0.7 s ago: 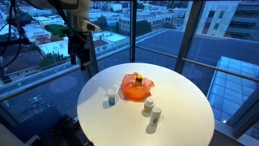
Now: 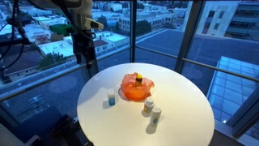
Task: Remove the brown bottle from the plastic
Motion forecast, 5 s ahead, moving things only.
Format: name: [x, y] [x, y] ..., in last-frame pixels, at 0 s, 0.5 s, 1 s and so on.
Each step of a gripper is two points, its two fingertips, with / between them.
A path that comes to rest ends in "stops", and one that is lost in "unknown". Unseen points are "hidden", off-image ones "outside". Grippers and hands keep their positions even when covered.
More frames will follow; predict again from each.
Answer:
gripper: [89, 69]/[80, 64] [109, 65]/[100, 61] [126, 63]/[119, 57] [137, 67]/[130, 62] [140, 69]/[133, 63] [144, 77]/[138, 70] [144, 82]/[139, 75] [144, 83]/[140, 77] [144, 81]/[139, 75] [143, 80]/[138, 74] [141, 82]/[137, 77]

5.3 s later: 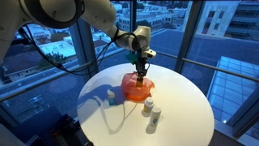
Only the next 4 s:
brown bottle with yellow cap: [140, 82] [143, 75] [145, 71] [140, 79] [135, 88] [131, 96] [133, 100] stops
gripper: [141, 80]/[139, 77] [145, 73]/[143, 70] [147, 67]/[144, 65] [139, 71]/[137, 68] [132, 82]/[130, 79] [133, 93]/[131, 89] [134, 97]/[132, 93] [135, 94]/[133, 86] [136, 85]/[129, 76]

